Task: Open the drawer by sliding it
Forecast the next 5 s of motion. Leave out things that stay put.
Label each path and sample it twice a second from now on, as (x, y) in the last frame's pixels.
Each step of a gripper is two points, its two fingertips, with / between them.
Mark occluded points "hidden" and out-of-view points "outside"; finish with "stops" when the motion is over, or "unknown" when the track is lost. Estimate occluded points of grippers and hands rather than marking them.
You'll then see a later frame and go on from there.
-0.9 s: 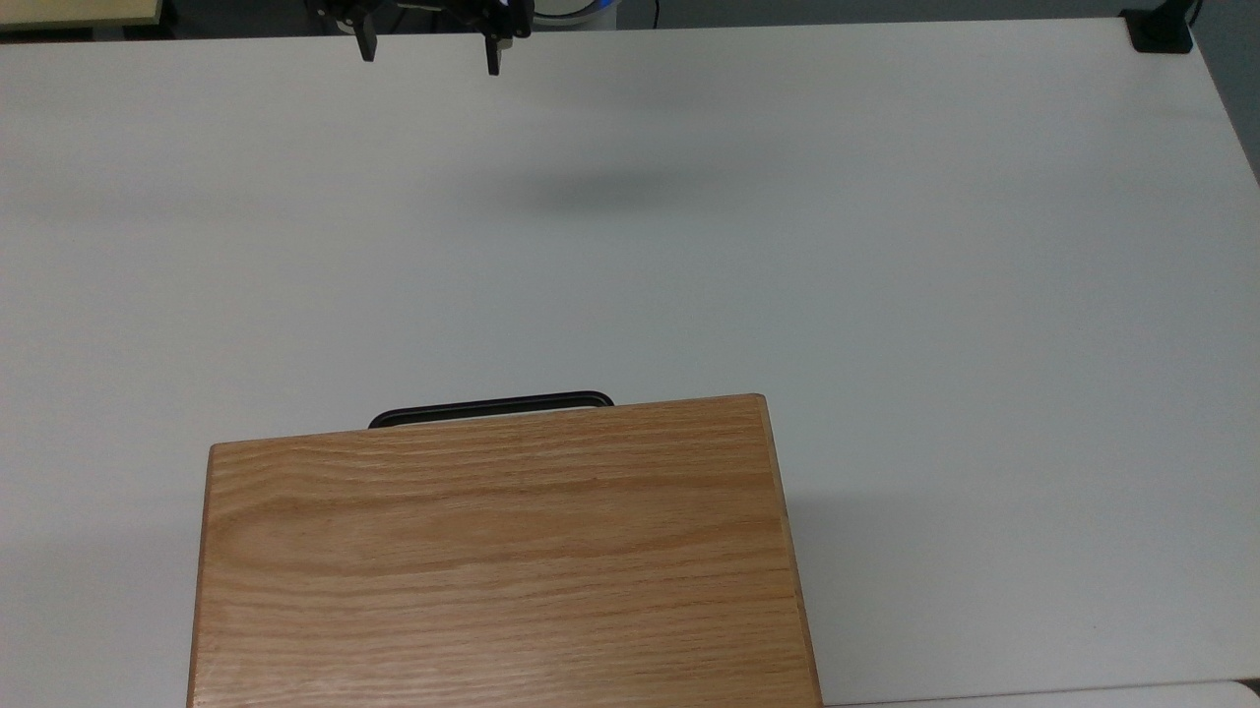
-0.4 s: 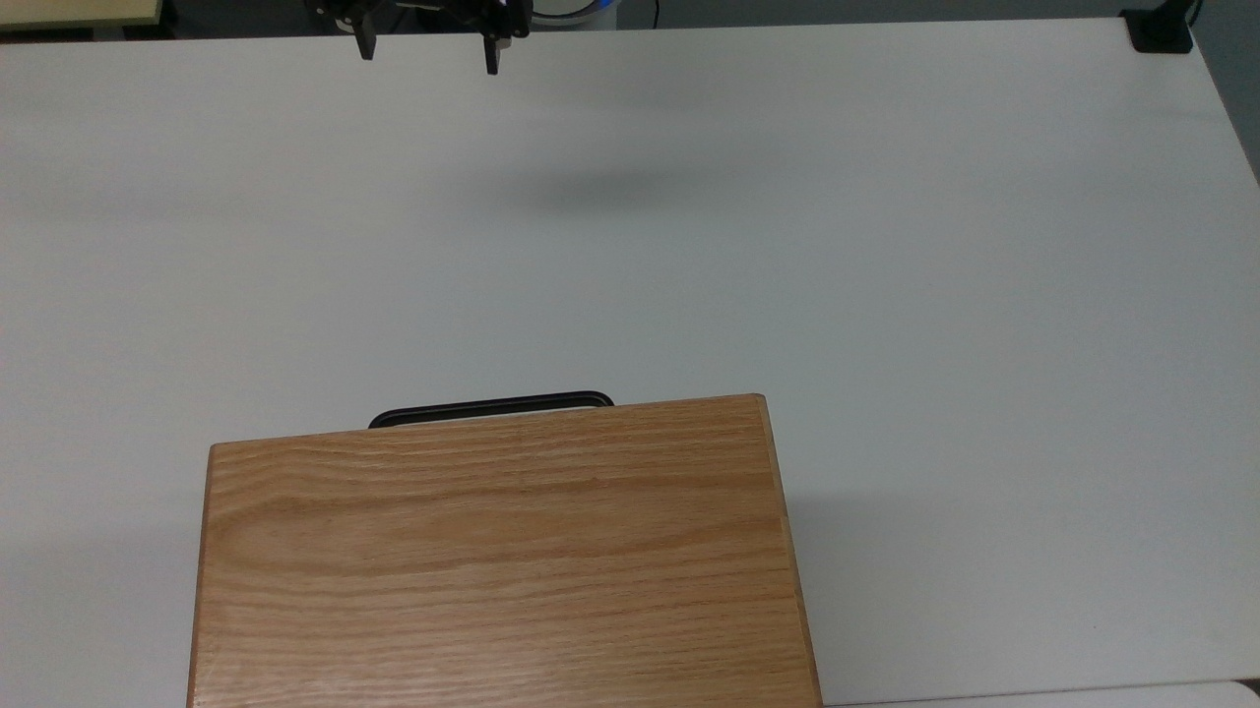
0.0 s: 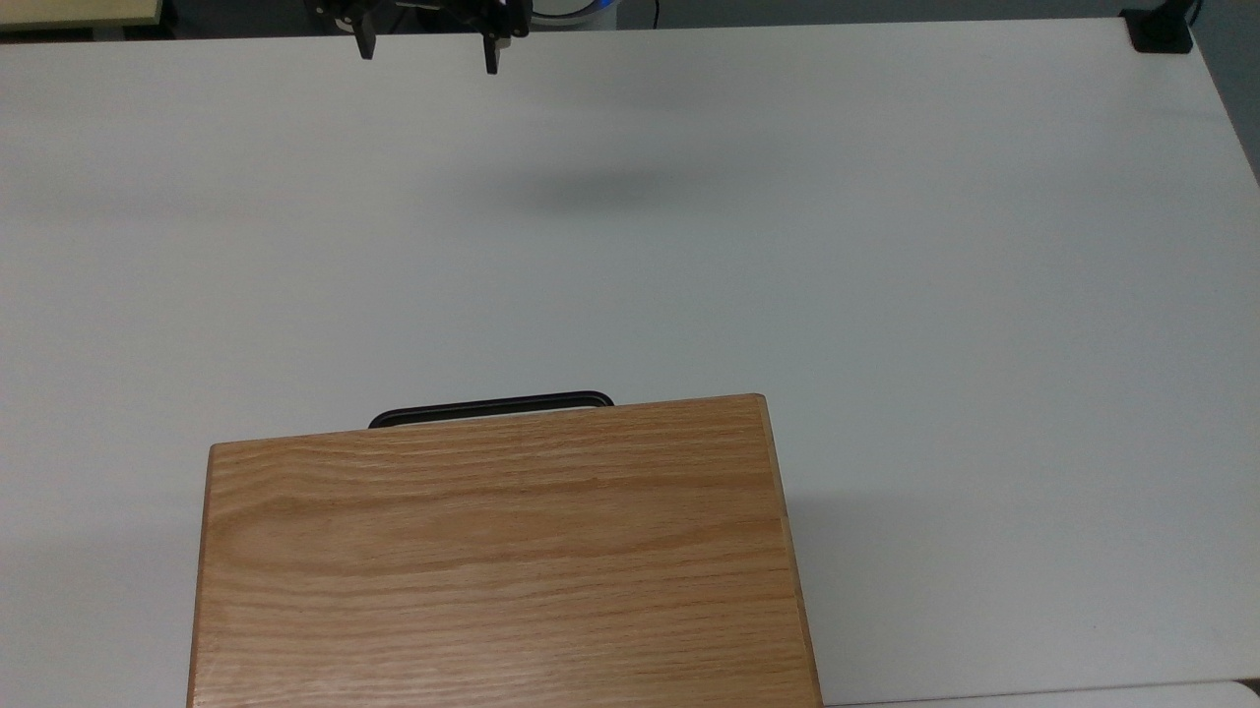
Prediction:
wooden drawer with black handle: (500, 564) (500, 564) (500, 564) (500, 564) (500, 564) (500, 564) (500, 564) (500, 564) (500, 564) (500, 563) (499, 503)
gripper: (377, 53)/(489, 66) (377, 53)/(489, 66) (378, 53)/(490, 66) (405, 59)/(515, 67) (418, 67)/(521, 94) (435, 145)/(486, 205) (460, 246)/(468, 303) (468, 325)/(467, 375) (483, 386)/(485, 438) (502, 412)/(504, 432) (504, 375)/(505, 386)

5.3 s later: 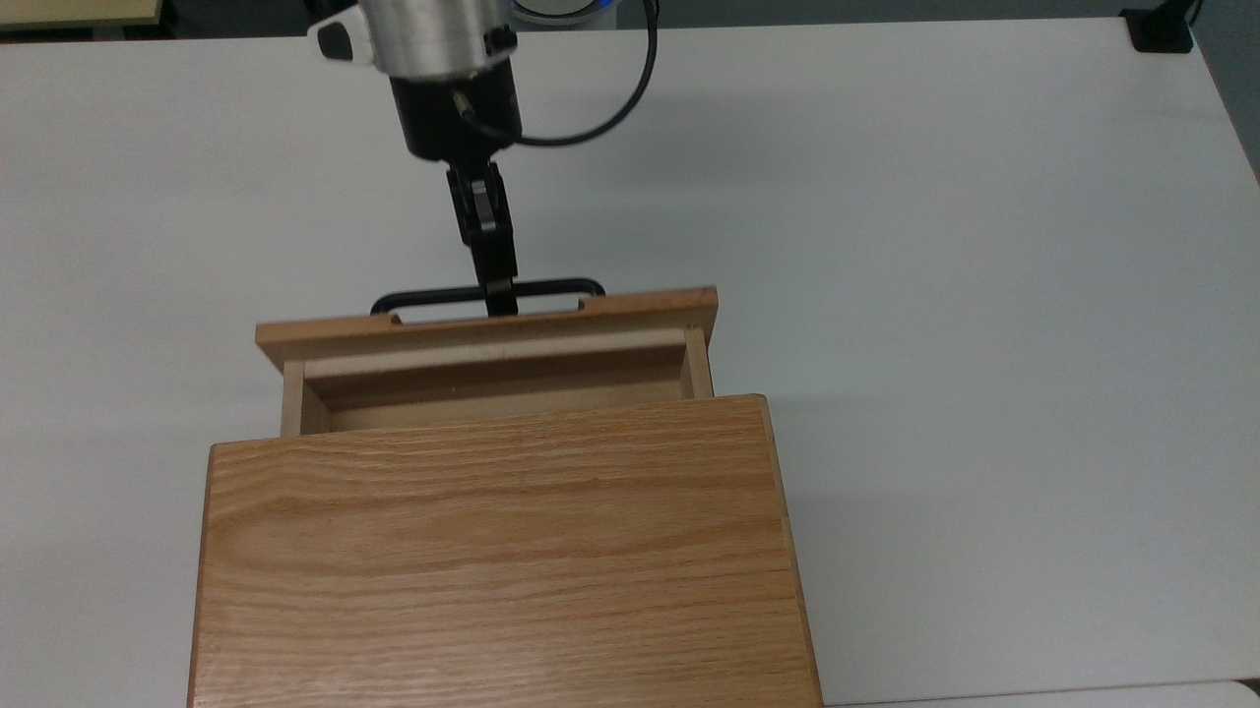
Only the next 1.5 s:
wooden drawer with black handle: (498, 460) (504, 343) (508, 281) (508, 262)
gripper: (503, 302)/(505, 311) (511, 188)/(515, 196) (514, 127)/(519, 135) (513, 7)/(571, 26)

